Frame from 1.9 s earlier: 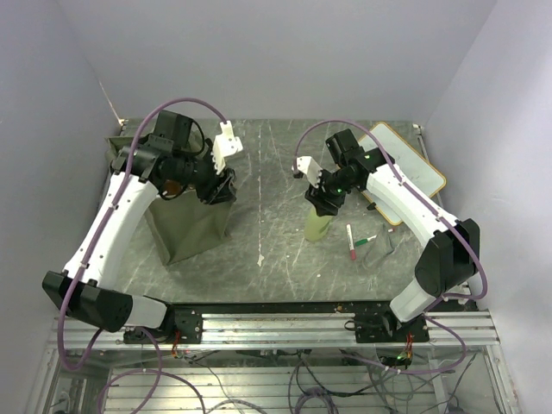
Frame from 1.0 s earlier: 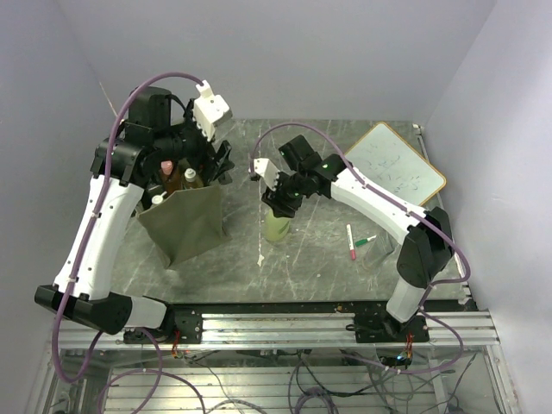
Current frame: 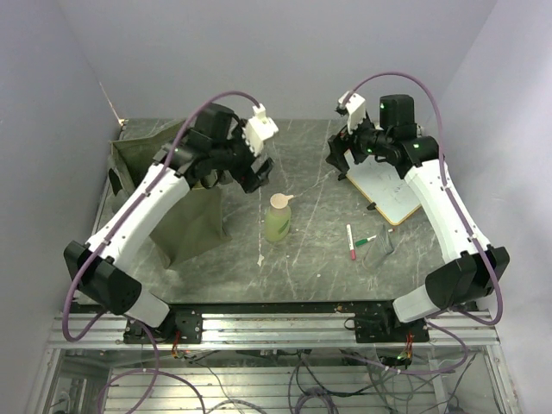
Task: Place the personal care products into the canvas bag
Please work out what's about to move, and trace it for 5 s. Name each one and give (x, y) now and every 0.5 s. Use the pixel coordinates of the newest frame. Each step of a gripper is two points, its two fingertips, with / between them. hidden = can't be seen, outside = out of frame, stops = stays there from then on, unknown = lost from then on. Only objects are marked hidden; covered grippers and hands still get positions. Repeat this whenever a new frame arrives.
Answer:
green pump bottle: (278, 220) (278, 220) (278, 220) (278, 220) (278, 220) (277, 217) (276, 209) (273, 199) (253, 175) (231, 158) (189, 134)
robot's left gripper: (253, 156)/(268, 181) (274, 182)/(283, 209) (282, 192)/(288, 216) (281, 194)/(286, 216) (282, 198)/(285, 215) (283, 200)/(286, 215) (283, 199)/(285, 214) (279, 177)/(281, 195) (261, 147)/(265, 167) (235, 122)/(243, 141) (185, 86)/(200, 104)
robot's right gripper: (327, 159)/(346, 139) (342, 157)/(362, 140) (347, 156)/(368, 141) (348, 158)/(368, 143) (348, 157)/(368, 143) (348, 158)/(368, 143) (348, 158)/(368, 144) (342, 159)/(361, 144) (316, 160)/(332, 139) (293, 161)/(307, 138) (269, 161)/(280, 136)

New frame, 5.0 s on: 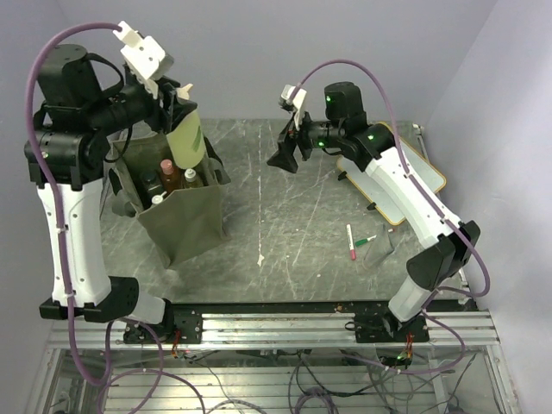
green pump bottle: (185, 132) (159, 152) (153, 169) (153, 177) (160, 180) (165, 183) (168, 189) (171, 196) (173, 201) hidden hidden
robot's left gripper: (182, 86)/(197, 103) (151, 105)/(169, 117) (138, 126)/(157, 136) (137, 135)/(156, 143) (143, 139)/(161, 148) (155, 147)/(170, 158) (160, 157)/(174, 169) (165, 169)/(177, 180) (167, 177)/(178, 188) (174, 183)/(185, 194) (180, 190)/(189, 200)
robot's right gripper: (267, 162)/(278, 137) (223, 171)/(230, 141) (193, 197)/(194, 170) (190, 206)/(191, 181) (190, 204)/(190, 198) (190, 203)/(190, 202) stops

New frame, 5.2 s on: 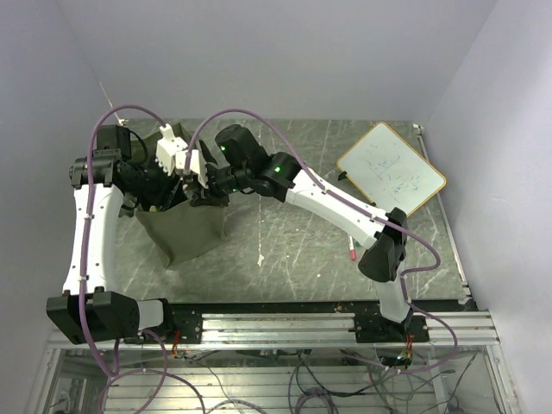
robot's left gripper: (180, 191)/(189, 202) (184, 201)/(191, 212) (189, 210)/(194, 222) (192, 213)/(197, 225) (193, 213)/(197, 226) (191, 206)/(197, 221) (189, 191)/(196, 209) (182, 162)/(194, 179) (168, 134)/(188, 151) (159, 119)/(183, 137) (161, 116)/(185, 133)
robot's right gripper: (191, 204)/(191, 203) (191, 204)/(191, 203) (191, 204)/(191, 203) (193, 207)/(192, 205) (193, 205)/(192, 199) (192, 199)/(191, 191) (201, 191)/(200, 182) (241, 166)/(243, 155) (298, 151)/(304, 141) (338, 180)/(358, 161) (366, 215)/(389, 198)

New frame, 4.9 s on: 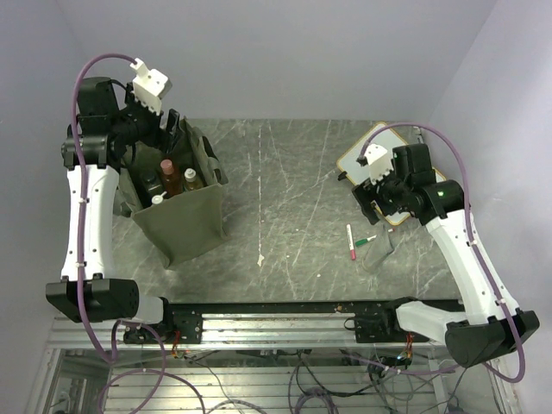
silver squeeze tube: (379, 251) (379, 251) (379, 251) (379, 250) (370, 219) (327, 199) (279, 208) (272, 214) stops
robot's left gripper: (161, 116)/(185, 133) (164, 115)/(187, 131) (166, 116)/(189, 132) (169, 115)/(191, 133) (169, 116)/(192, 132) (158, 113)/(185, 126) (149, 109)/(178, 121) (149, 108)/(179, 121) (158, 108)/(185, 123) (183, 115)/(206, 133) (239, 138)/(251, 162)
robot's right gripper: (364, 211)/(387, 194) (372, 242)/(390, 228) (379, 244)/(388, 238) (384, 240)/(386, 238) (376, 209)/(378, 207) (320, 190)/(321, 188) (273, 198)/(274, 196) (270, 205)/(270, 203) (270, 212)/(271, 204) (276, 206)/(280, 180) (328, 157)/(344, 138)

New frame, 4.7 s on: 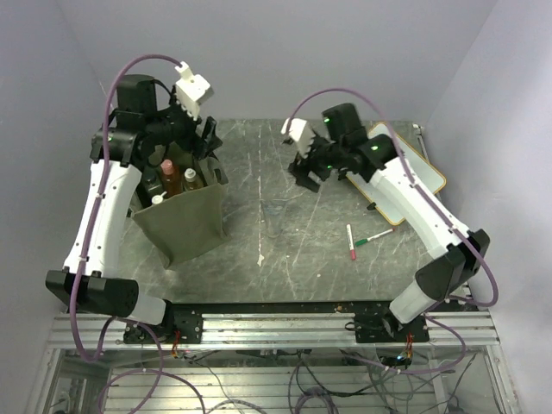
silver squeeze tube: (273, 216) (273, 216) (273, 216) (273, 216) (273, 217) (273, 210) (263, 182) (226, 153) (184, 164) (176, 172) (172, 177)
robot's left gripper: (203, 122)/(223, 142) (261, 158)/(269, 182) (280, 187)/(282, 207) (280, 204)/(281, 216) (280, 208)/(280, 210) (281, 201)/(281, 201) (271, 172)/(271, 172) (223, 146)/(223, 146) (171, 156)/(171, 156) (164, 168)/(164, 168) (164, 167)/(164, 167)
robot's right gripper: (296, 183)/(306, 159) (337, 152)/(355, 136) (340, 152)/(358, 138) (341, 151)/(359, 137) (340, 154)/(358, 140) (340, 152)/(358, 139) (340, 148)/(359, 134) (336, 143)/(353, 128) (307, 145)/(320, 126) (247, 174)/(251, 149) (210, 192)/(209, 167)

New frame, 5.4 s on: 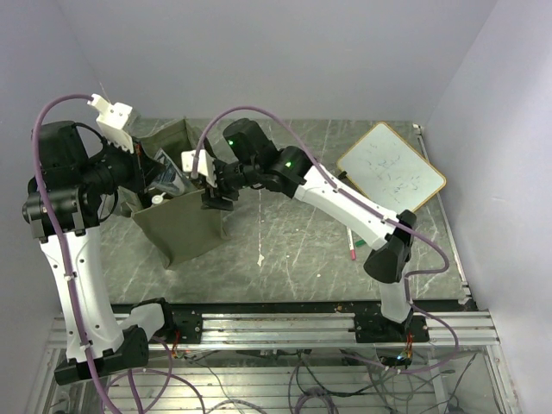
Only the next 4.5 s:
silver squeeze tube: (172, 177) (174, 177) (175, 178) (181, 182) (184, 185) hidden hidden hidden hidden hidden
robot's left gripper: (164, 165)/(164, 165) (168, 165)/(168, 165) (173, 167)/(173, 167) (184, 168)/(184, 168) (193, 173)/(193, 173) (200, 180)/(200, 180) (207, 188)/(207, 188) (213, 194)/(213, 194) stops
robot's right gripper: (202, 207)/(200, 185) (201, 203)/(200, 199) (200, 197)/(200, 196) stops

